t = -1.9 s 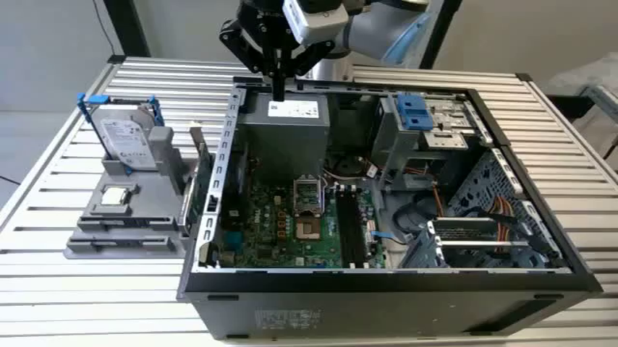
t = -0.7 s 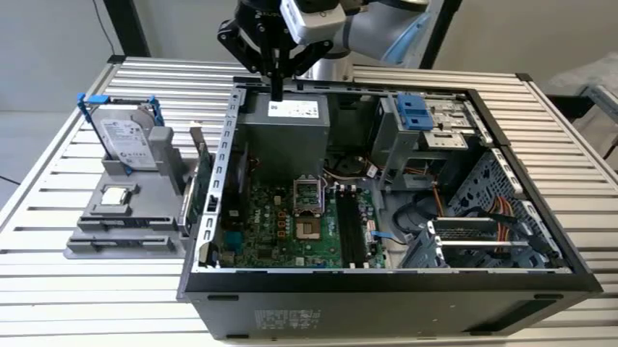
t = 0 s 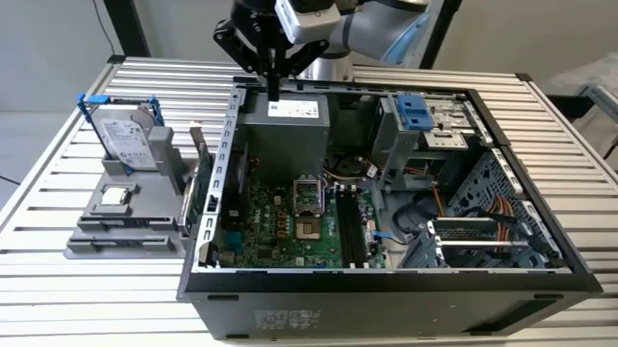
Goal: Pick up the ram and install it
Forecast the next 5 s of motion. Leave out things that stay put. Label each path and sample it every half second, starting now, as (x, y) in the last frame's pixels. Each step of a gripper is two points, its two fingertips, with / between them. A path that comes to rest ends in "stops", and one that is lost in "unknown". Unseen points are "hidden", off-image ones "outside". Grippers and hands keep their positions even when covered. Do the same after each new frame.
gripper: (275, 97)/(275, 97) (271, 97)/(271, 97) (267, 97)/(267, 97) (265, 97)/(265, 97) (262, 97)/(262, 97) (260, 97)/(260, 97) (257, 97)/(257, 97) (255, 96)/(255, 96) (253, 96)/(253, 96) stops

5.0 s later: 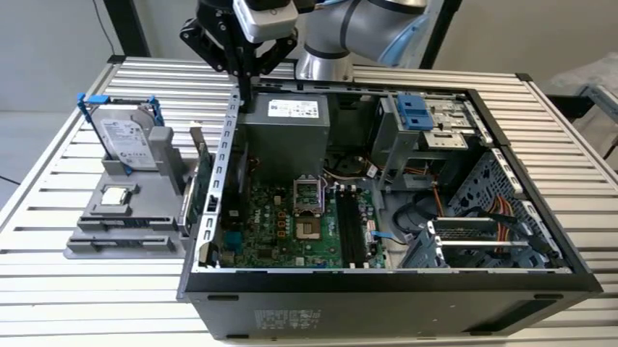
gripper: (248, 96)/(248, 96) (246, 96)/(246, 96) (244, 96)/(244, 96) (242, 96)/(242, 96) (240, 96)/(240, 96) (239, 96)/(239, 96) (237, 96)/(237, 96) (236, 96)/(236, 96) (234, 96)/(234, 96) stops

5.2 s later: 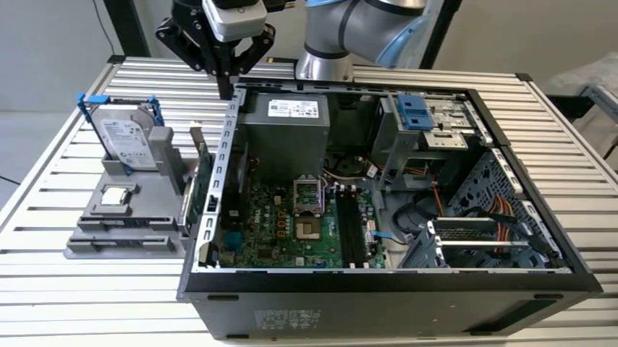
gripper: (229, 96)/(229, 96) (227, 96)/(227, 96) (226, 96)/(226, 96) (224, 96)/(224, 96) (222, 96)/(222, 96) (216, 95)/(216, 95) (211, 95)/(211, 95) (207, 95)/(207, 95) (203, 95)/(203, 95) (200, 95)/(200, 95) (196, 95)/(196, 95)

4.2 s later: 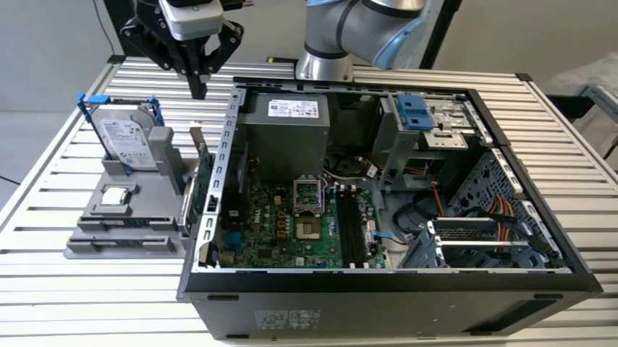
gripper: (202, 95)/(202, 95) (198, 95)/(198, 95) (195, 95)/(195, 95) (192, 95)/(192, 95) (188, 94)/(188, 94) (185, 94)/(185, 94) (181, 94)/(181, 94) (179, 94)/(179, 94) (175, 94)/(175, 94) (173, 94)/(173, 94) (170, 94)/(170, 94)

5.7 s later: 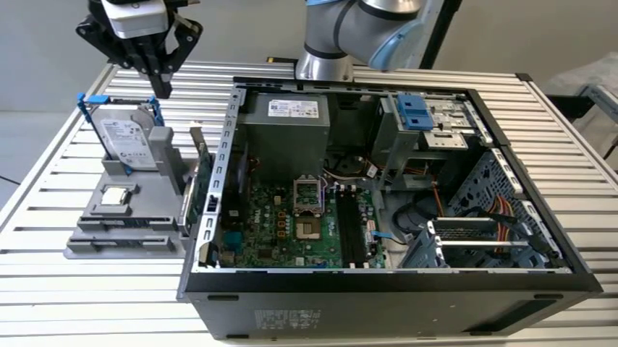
gripper: (166, 94)/(166, 94) (163, 94)/(163, 94) (158, 94)/(158, 94) (154, 93)/(154, 93) (151, 93)/(151, 93) (148, 93)/(148, 93) (144, 93)/(144, 93) (139, 93)/(139, 93) (135, 93)/(135, 93) stops

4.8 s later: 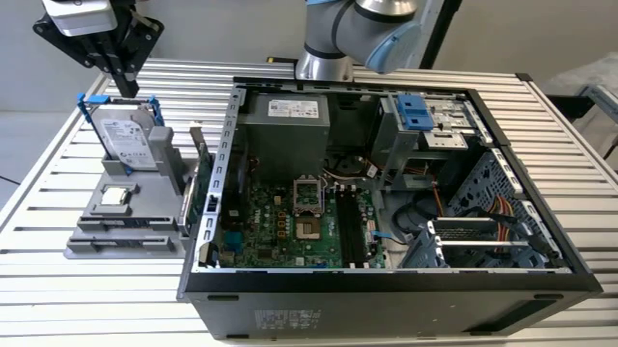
gripper: (132, 93)/(132, 93) (132, 93)/(132, 93) (132, 93)/(132, 93) (127, 93)/(127, 93) (120, 92)/(120, 92) (114, 92)/(114, 92) (108, 92)/(108, 92) (102, 92)/(102, 92) (96, 92)/(96, 92) (91, 92)/(91, 92) (85, 91)/(85, 91)

